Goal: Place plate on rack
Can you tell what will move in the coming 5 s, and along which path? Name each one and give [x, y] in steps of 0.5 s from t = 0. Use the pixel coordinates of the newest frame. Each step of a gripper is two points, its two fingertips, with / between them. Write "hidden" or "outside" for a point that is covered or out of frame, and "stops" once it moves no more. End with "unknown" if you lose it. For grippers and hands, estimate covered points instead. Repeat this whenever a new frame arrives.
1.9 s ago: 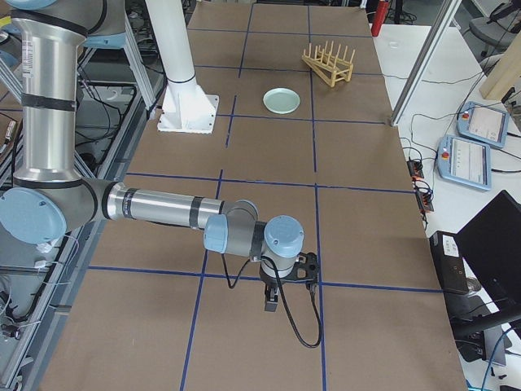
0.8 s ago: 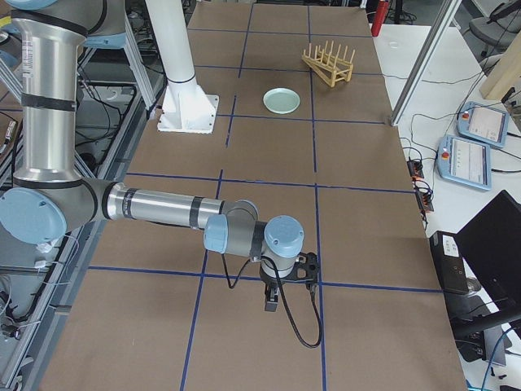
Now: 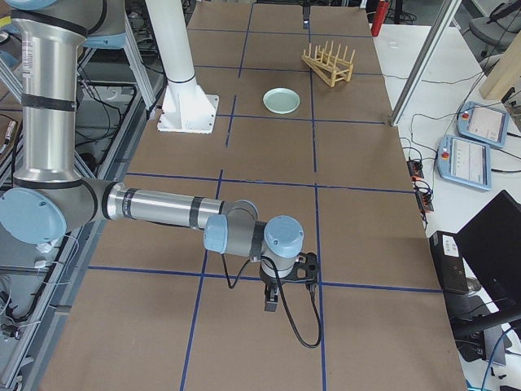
robot's left gripper: [304, 27]/[304, 32] [297, 41]/[298, 46] [289, 63]/[291, 71] [286, 84]/[288, 95] [281, 96]/[283, 108] [279, 103]/[281, 115] [281, 107]/[282, 117] [280, 111]/[281, 116] [280, 112]/[280, 116] stops

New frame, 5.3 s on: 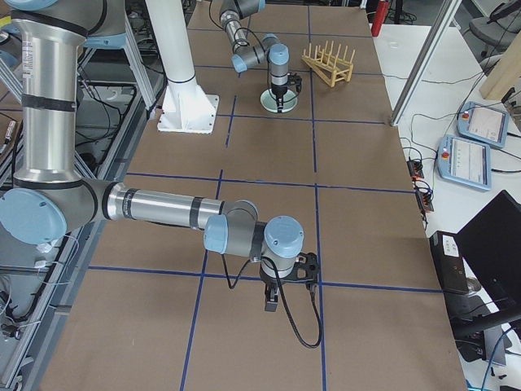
pale green plate: [278, 100] [289, 71] [299, 42] [301, 29] [301, 21] [308, 17] [319, 16] [330, 18] [341, 23] [348, 28] [347, 32]
robot's left gripper: [278, 114]/[278, 115] [279, 95]/[279, 95] [299, 52]/[299, 53] [304, 23]/[304, 23] [304, 13]/[304, 12] [305, 10]/[305, 9] [316, 3]/[316, 2] [333, 5]/[334, 4] [346, 12]/[347, 12] [349, 17]/[350, 17] [351, 21]/[351, 21]

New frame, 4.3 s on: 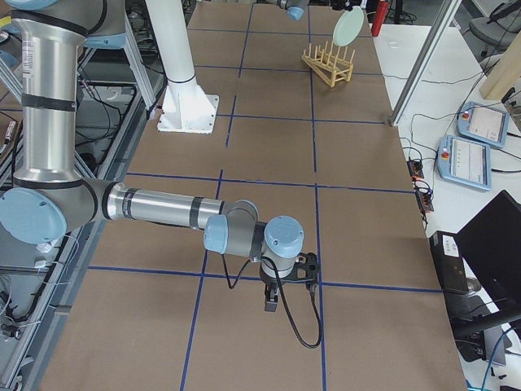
pale green plate: [348, 26] [348, 31] [347, 35] [346, 39] [345, 42] [343, 45] [343, 48] [342, 51] stops
robot's left gripper: [349, 16]/[349, 15] [350, 20]/[350, 20] [351, 24]/[351, 23] [347, 31]/[347, 30] [345, 34]/[345, 33] [345, 37]/[345, 36] [345, 38]/[345, 38] [342, 41]/[346, 34] [339, 38]/[342, 34] [337, 26]/[337, 28] [330, 12]/[328, 19]

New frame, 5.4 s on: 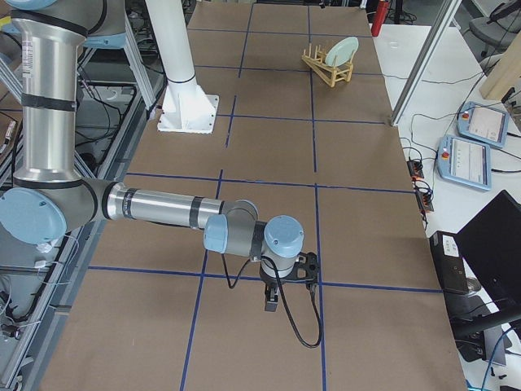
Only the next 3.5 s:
robot's left gripper: [324, 3]/[321, 12] outside/[311, 5] [301, 3]/[301, 10] outside/[297, 6] outside/[290, 2] stops

